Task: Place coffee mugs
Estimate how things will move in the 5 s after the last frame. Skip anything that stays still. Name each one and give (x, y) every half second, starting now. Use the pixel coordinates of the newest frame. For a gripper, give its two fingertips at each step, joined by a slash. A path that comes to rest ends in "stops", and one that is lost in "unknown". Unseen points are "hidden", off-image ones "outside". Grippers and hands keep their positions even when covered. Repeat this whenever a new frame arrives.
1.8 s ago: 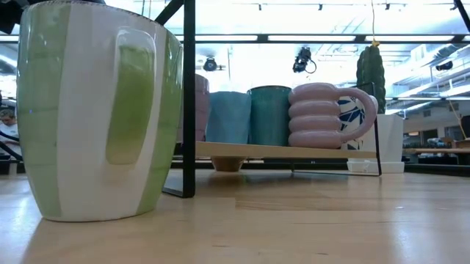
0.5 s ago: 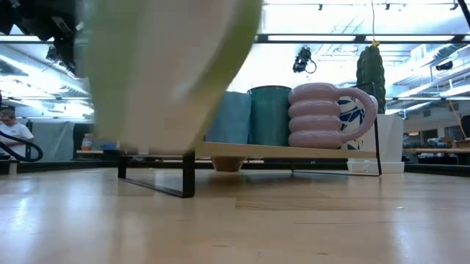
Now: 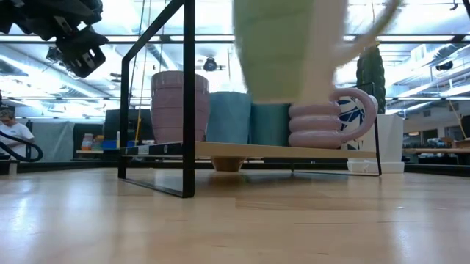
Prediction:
green and white mug: (297, 26) (270, 54) (275, 84) (281, 100) (277, 107) (275, 111) stops
robot's left gripper: (111, 53)/(97, 30) (113, 54)/(99, 32) (111, 57)/(98, 34) (114, 59)/(103, 37) (114, 59)/(103, 37) (115, 59)/(104, 38) (115, 66)/(104, 46) (116, 68)/(107, 49) (124, 43)/(117, 27) (139, 68)/(139, 55) (153, 65)/(156, 55)
robot's right gripper: outside (282, 24)/(280, 25) (284, 57)/(283, 58) (289, 82)/(287, 82) (285, 85)/(282, 86) (283, 88)/(278, 90) (284, 73)/(274, 80) (280, 48)/(269, 60) (281, 44)/(267, 61) (265, 40)/(253, 56) (258, 12)/(247, 29)

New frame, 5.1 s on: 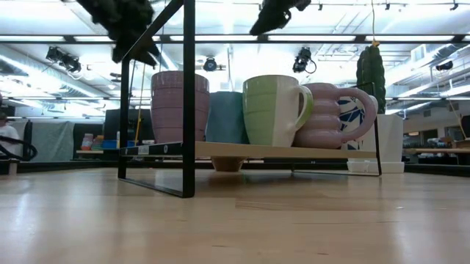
blue and brown glazed mug: (228, 133) (228, 133) (228, 133) (228, 133) (228, 133) (227, 133) (226, 133) (225, 133) (223, 123) (221, 94) (226, 52)
robot's left gripper: (158, 70)/(161, 61) (174, 75)/(176, 68) (186, 79)/(188, 73) (203, 100)/(202, 101) (220, 106)/(216, 107) (223, 125)/(218, 125) (220, 131)/(215, 132) (219, 138)/(216, 139) (217, 130)/(215, 131) (212, 74)/(211, 74) (209, 26)/(207, 26)
robot's right gripper: (260, 16)/(251, 32) (260, 7)/(252, 22) (255, 21)/(249, 31) (258, 24)/(254, 35) (261, 31)/(257, 42) (263, 25)/(258, 38) (264, 26)/(260, 40) (268, 24)/(263, 38) (269, 27)/(264, 40) (267, 22)/(269, 30) outside

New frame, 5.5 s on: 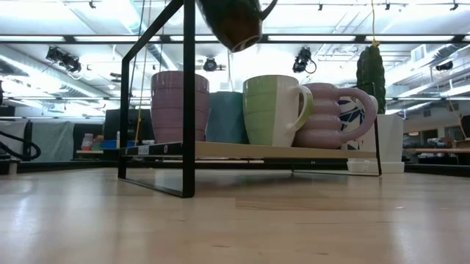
blue and brown glazed mug: (231, 10) (233, 6) (232, 4) (232, 1) (232, 2) (234, 5) (231, 13) (227, 23) (223, 32) (226, 37) (228, 42)
robot's left gripper: outside outside outside outside outside outside outside outside outside (115, 32)/(100, 20) (116, 49)/(101, 35)
robot's right gripper: outside outside outside outside outside outside outside outside outside (241, 11)/(245, 15) (257, 5)/(260, 8)

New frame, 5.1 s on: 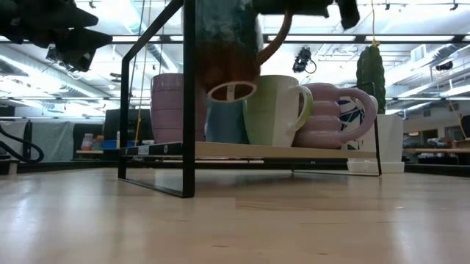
blue and brown glazed mug: (228, 43) (243, 73) (235, 85) (232, 89) (222, 88) stops
robot's left gripper: (116, 49)/(102, 34) (116, 50)/(102, 35) (114, 50)/(99, 33) (112, 51)/(97, 33) (105, 47)/(87, 27) (102, 50)/(81, 31) (106, 50)/(86, 34) (100, 48)/(83, 34) (98, 45)/(81, 32) (107, 68)/(92, 58) (105, 46)/(88, 34)
robot's right gripper: (257, 7)/(261, 10) (270, 36)/(274, 39) (261, 50)/(265, 53) (258, 58)/(263, 60) (248, 59)/(258, 64) (255, 16)/(270, 39) (331, 12)/(330, 39) (356, 14)/(347, 36) (365, 23)/(356, 43) (357, 25)/(348, 41) (351, 47)/(344, 60)

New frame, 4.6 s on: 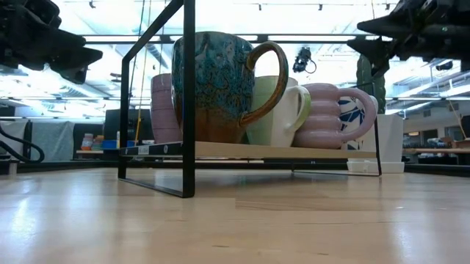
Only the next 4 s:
robot's left gripper: (106, 65)/(90, 55) (107, 46)/(91, 34) (111, 56)/(97, 47) stops
robot's right gripper: (355, 27)/(346, 43) (350, 51)/(344, 63) (351, 63)/(347, 72) (351, 76)/(353, 83) stops

